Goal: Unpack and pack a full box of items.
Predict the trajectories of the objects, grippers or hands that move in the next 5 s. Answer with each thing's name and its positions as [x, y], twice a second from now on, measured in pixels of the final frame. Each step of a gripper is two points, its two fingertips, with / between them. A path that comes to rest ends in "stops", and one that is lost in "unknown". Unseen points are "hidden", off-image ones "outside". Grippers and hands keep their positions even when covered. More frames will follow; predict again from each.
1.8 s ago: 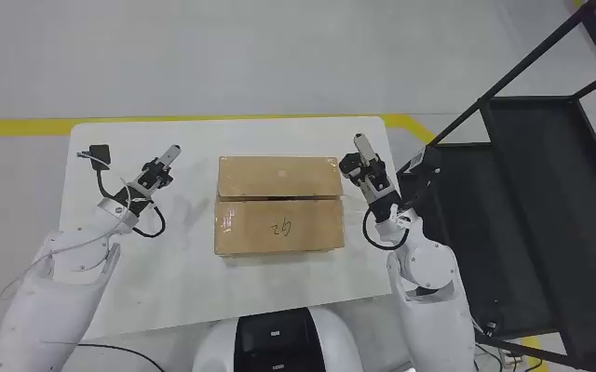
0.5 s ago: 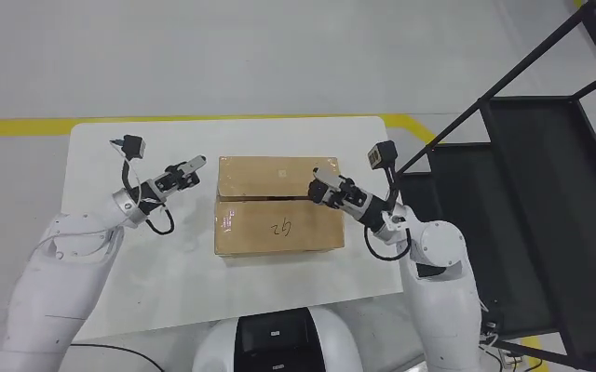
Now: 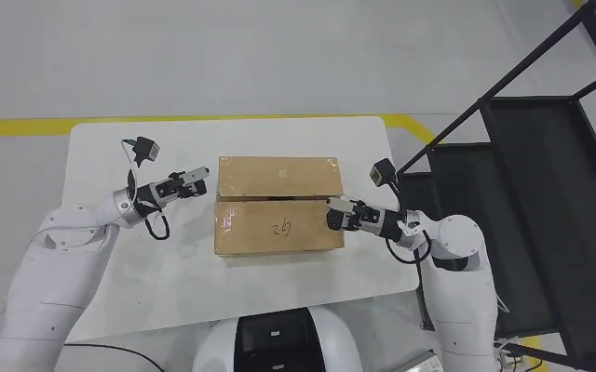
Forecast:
robot's right gripper: [330, 201]/[328, 217] [335, 201]/[336, 214] [344, 201]/[347, 214] [343, 206]/[340, 217] [351, 203]/[348, 210] [340, 201]/[337, 207] [351, 211]/[333, 219] [326, 279]/[317, 270] [304, 315]/[311, 295] [299, 301]/[314, 286] [354, 257]/[329, 261]

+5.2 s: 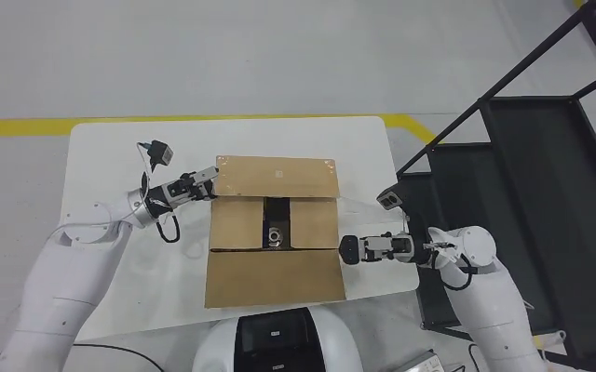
robot's left gripper: [218, 184]/[215, 170] [230, 173]/[224, 166] [247, 145]/[234, 134] [258, 129]/[258, 113] [246, 127]/[257, 105] [238, 122]/[250, 101] [226, 117]/[221, 95] [227, 142]/[217, 124] [227, 142]/[217, 124] [218, 136]/[207, 117] [205, 120]/[182, 106]
robot's right gripper: [370, 243]/[339, 251] [384, 230]/[351, 241] [390, 224]/[356, 237] [392, 220]/[358, 233] [392, 222]/[359, 236] [375, 224]/[347, 239] [311, 221]/[308, 240] [266, 210]/[291, 225] [267, 210]/[291, 226] [247, 210]/[267, 228] [203, 197]/[218, 211]

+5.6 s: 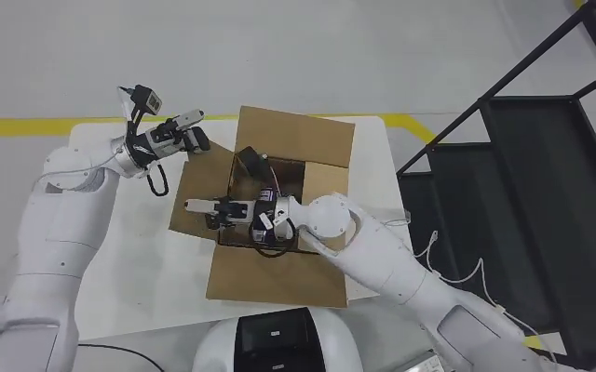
robot's left gripper: [211, 136]/[199, 113] [207, 164]/[216, 138] [211, 151]/[227, 132] [266, 149]/[286, 137] [298, 181]/[319, 167] [311, 176]/[328, 158] [312, 175]/[327, 157] [336, 169]/[340, 145] [364, 177]/[359, 148] [330, 161]/[334, 142] [312, 192]/[330, 179]
robot's right gripper: [187, 204]/[208, 216] [291, 181]/[284, 197] [300, 188]/[297, 205] [341, 173]/[328, 193] [358, 182]/[342, 203] [347, 199]/[336, 218] [346, 199]/[335, 219] [334, 225]/[325, 236] [335, 227]/[342, 235] [350, 216]/[350, 230] [366, 220]/[358, 233]

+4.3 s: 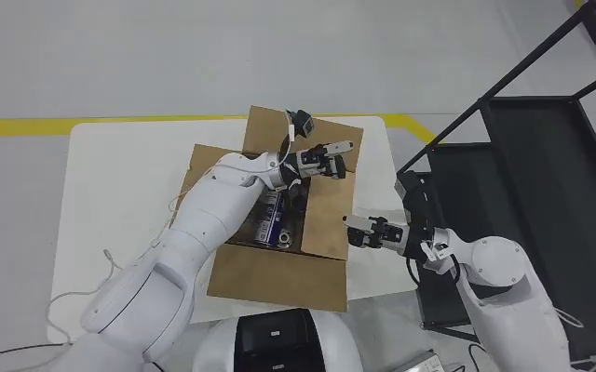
cardboard box: [289, 207] [290, 209] [296, 213] [299, 215] [302, 217] stops
blue spray can with red cap: [272, 214] [274, 215] [279, 218] [282, 220] [285, 221] stops
silver metal flange: [284, 239] [285, 240] [288, 243] [291, 245] [293, 247] stops
black ring: [299, 205] [301, 206] [306, 210] [309, 212] [312, 215] stops
robot's left gripper: [349, 166]/[349, 144] [313, 183]/[326, 168] [311, 190]/[329, 178] [335, 199]/[352, 187] [363, 202]/[374, 183] [371, 202]/[379, 181] [344, 170]/[354, 155] [286, 168]/[300, 157] [216, 158]/[218, 144] [204, 151]/[218, 141] [208, 165]/[223, 158]
robot's right gripper: [345, 219]/[349, 231] [363, 219]/[356, 233] [367, 222]/[356, 234] [364, 223]/[350, 234] [371, 230]/[353, 239] [381, 227]/[360, 240] stops

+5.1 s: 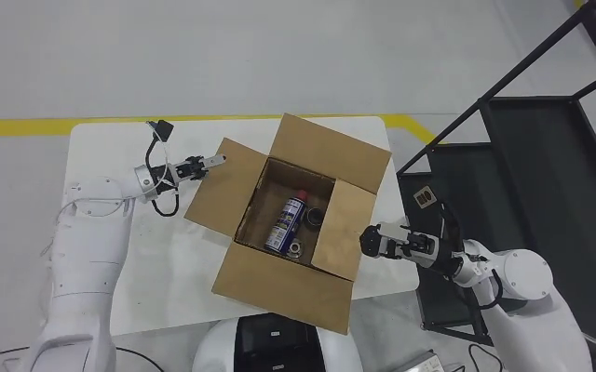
cardboard box: [304, 219] [304, 219] [304, 219] [302, 218] [302, 218] [306, 219] [300, 216] [288, 211] [273, 207] [266, 206] [266, 206]
blue spray can with red cap: [287, 222] [287, 222] [287, 222] [285, 222] [285, 221] [289, 223] [284, 221] [274, 218] [258, 216] [251, 217] [252, 217]
silver metal flange: [294, 248] [294, 248] [294, 248] [294, 248] [293, 247] [296, 249] [292, 247] [284, 243] [273, 240] [268, 239] [268, 239]
black ring: [315, 217] [315, 217] [315, 217] [313, 215] [312, 215] [316, 217] [311, 214] [299, 209] [282, 203] [275, 202] [275, 202]
robot's left gripper: [210, 165]/[223, 158] [219, 161]/[228, 156] [229, 153]/[229, 153] [195, 154]/[195, 154] [214, 157]/[212, 150] [231, 163]/[232, 153] [235, 162]/[235, 162] [201, 152]/[201, 152] [158, 166]/[158, 166] [134, 159]/[131, 159] [172, 145]/[158, 149]

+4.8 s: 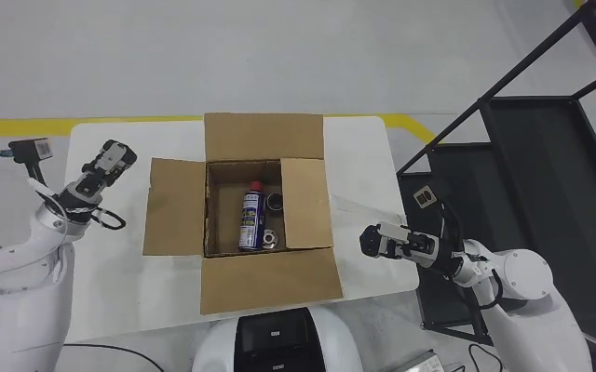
robot's left gripper: [128, 144]/[120, 149] [227, 158]/[218, 157] [279, 183]/[288, 177] [274, 177]/[292, 174] [281, 187]/[300, 181] [316, 181]/[319, 174] [342, 187]/[344, 178] [346, 195]/[351, 185] [353, 194]/[359, 183] [321, 170]/[323, 163] [315, 195]/[318, 193]
robot's right gripper: [381, 227]/[360, 240] [381, 227]/[360, 240] [381, 227]/[360, 240] [381, 227]/[360, 240] [376, 230]/[356, 242] [358, 263]/[337, 272] [360, 261]/[336, 271] [340, 275]/[322, 280] [339, 245]/[340, 261] [354, 224]/[348, 248] [380, 192]/[359, 227]

